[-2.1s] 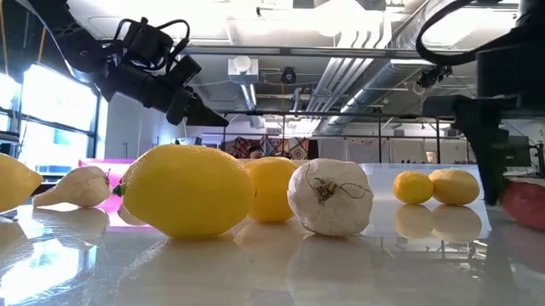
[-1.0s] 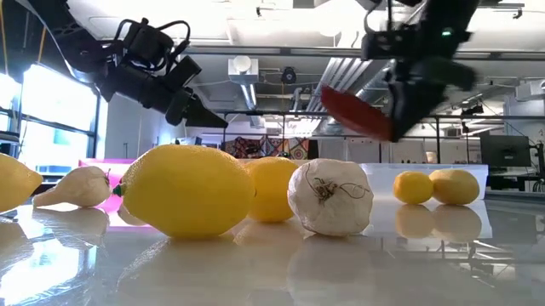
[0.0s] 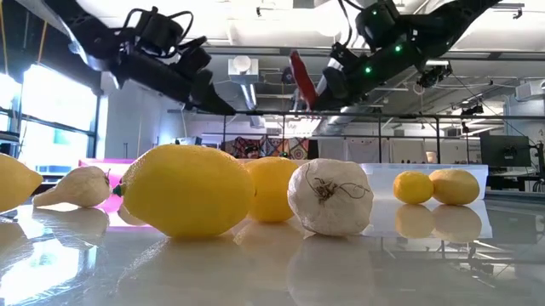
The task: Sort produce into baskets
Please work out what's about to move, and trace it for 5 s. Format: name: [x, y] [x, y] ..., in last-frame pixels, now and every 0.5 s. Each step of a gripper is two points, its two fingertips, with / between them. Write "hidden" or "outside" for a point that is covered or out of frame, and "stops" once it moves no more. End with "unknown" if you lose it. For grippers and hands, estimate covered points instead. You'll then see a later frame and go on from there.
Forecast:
red chili pepper: [303, 80] [303, 80] [295, 81] [288, 75] [283, 64] [283, 57] [283, 56] [282, 58] [240, 82] hidden hidden
robot's left gripper: [235, 112]/[236, 112] [247, 93]/[249, 93] [250, 83]/[253, 83] [255, 61]/[258, 60] [265, 35]/[267, 30] [279, 41]/[282, 42] [284, 44]/[287, 45] [283, 49]/[284, 50] [242, 74]/[243, 76] [175, 122]/[177, 126] [171, 151]/[172, 154]
robot's right gripper: [312, 109]/[315, 109] [311, 109]/[314, 110] [299, 115]/[302, 116] [292, 106]/[294, 108] [285, 97]/[287, 98] [283, 91]/[284, 93] [283, 91]/[284, 93] [282, 91]/[285, 94] [286, 98]/[291, 100] [287, 100]/[292, 102] [287, 102]/[293, 104]

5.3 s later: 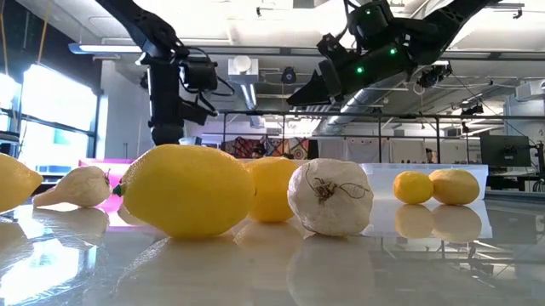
small yellow lemon: [413, 187] [413, 187] [413, 187] [413, 187] [413, 187] [413, 187] [413, 187] [409, 182] [392, 156] [374, 130] [408, 150]
robot's left gripper: [167, 159]/[168, 162] [165, 156]/[165, 162] [194, 127]/[197, 130] [213, 98]/[214, 98] [210, 104]/[209, 104] [217, 113]/[217, 113] [218, 114]/[218, 114] stops
robot's right gripper: [287, 102]/[292, 104] [287, 102]/[292, 104] [289, 106]/[296, 106] [291, 111]/[297, 112] [293, 117]/[296, 118] [345, 130]/[345, 131] [406, 157]/[392, 154] [421, 189]/[397, 182] [421, 196]/[406, 192] [362, 133]/[361, 130] [395, 150]/[405, 148]

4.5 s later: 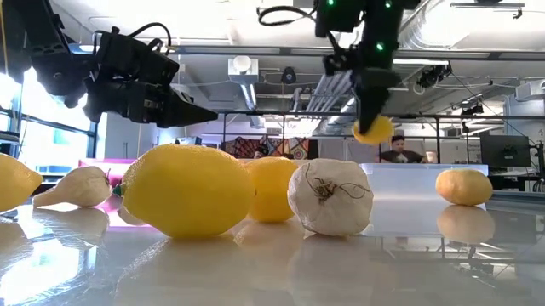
small yellow lemon: [374, 130] [408, 150] [424, 164] hidden hidden hidden hidden hidden hidden hidden hidden
robot's left gripper: [217, 117]/[217, 117] [217, 118]/[217, 118] [218, 119]/[218, 119] [218, 120]/[218, 120] [218, 120]/[218, 120] [219, 120]/[219, 120] [220, 117]/[220, 117] [195, 106]/[195, 106] [94, 104]/[88, 96] outside outside
robot's right gripper: [362, 133]/[361, 130] [395, 150]/[405, 148] [414, 169]/[426, 167] [416, 175]/[427, 172] [417, 186]/[429, 182] [416, 184]/[434, 174] [379, 146]/[389, 144] [357, 132]/[359, 133] [356, 126]/[358, 125] [358, 127]/[360, 127] [354, 130]/[356, 130]

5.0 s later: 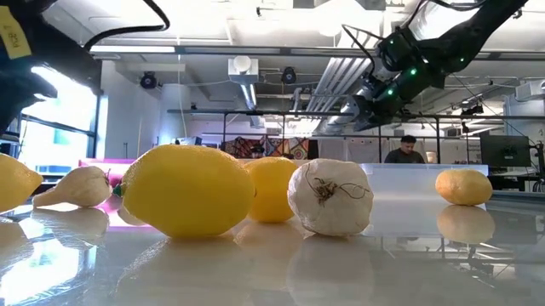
oval orange fruit: hidden hidden [138, 117] [229, 64] [262, 46] [272, 54] [269, 37] [278, 21] [279, 21] [279, 21] hidden
robot's left gripper: outside outside [99, 134]/[85, 127] [246, 65]/[242, 54] [261, 56]/[260, 47] [270, 63]/[271, 51] [269, 46]/[268, 31] [280, 33]/[278, 17] [282, 31]/[280, 16] [283, 34]/[281, 15] [269, 57]/[270, 42]
robot's right gripper: [354, 130]/[356, 130] [352, 129]/[354, 129] [345, 127]/[347, 127] [324, 109]/[325, 110] [307, 85]/[308, 86] [307, 83]/[308, 83] [295, 45]/[304, 33] [275, 30]/[290, 13] [274, 22]/[289, 8] [279, 25]/[291, 14] [307, 52]/[319, 41]

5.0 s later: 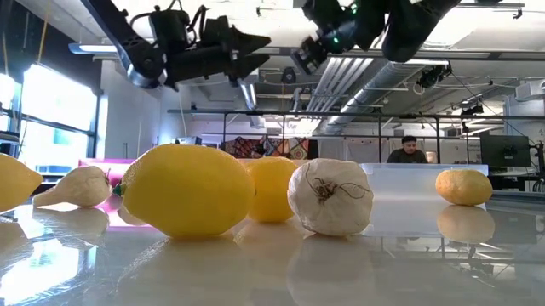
oval orange fruit: hidden hidden hidden hidden hidden hidden hidden hidden [267, 147] [336, 150] [393, 158]
robot's left gripper: [269, 57]/[270, 42] [245, 68]/[244, 55] [240, 76]/[239, 65] [240, 83]/[239, 73] [240, 83]/[239, 73] [240, 85]/[239, 76] stops
robot's right gripper: [307, 52]/[319, 41] [315, 87]/[324, 79] [289, 121]/[294, 122] [279, 154]/[278, 150] [262, 151]/[272, 154] [263, 167]/[270, 163] [269, 181]/[272, 176] [271, 183]/[275, 179] [269, 139]/[274, 141] [345, 130]/[347, 129] [395, 165]/[406, 163]

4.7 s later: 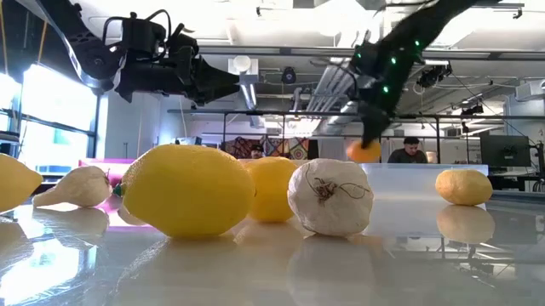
oval orange fruit: [364, 151] [412, 162] [452, 170] [455, 168] [457, 169] hidden hidden hidden hidden hidden hidden
robot's left gripper: [239, 88]/[239, 80] [239, 89]/[239, 80] [239, 89]/[239, 80] [239, 90]/[239, 82] [239, 93]/[239, 84] [237, 95]/[237, 88] [223, 94]/[222, 92] [219, 98]/[219, 98] stops
robot's right gripper: [366, 148]/[370, 146] [414, 174]/[426, 170] [444, 172]/[457, 166] [444, 171]/[458, 164] [443, 170]/[460, 159] [428, 149]/[442, 136] [340, 142]/[348, 141] [282, 137]/[284, 139] [248, 154]/[256, 161] [239, 177]/[248, 181] [243, 162]/[245, 169]

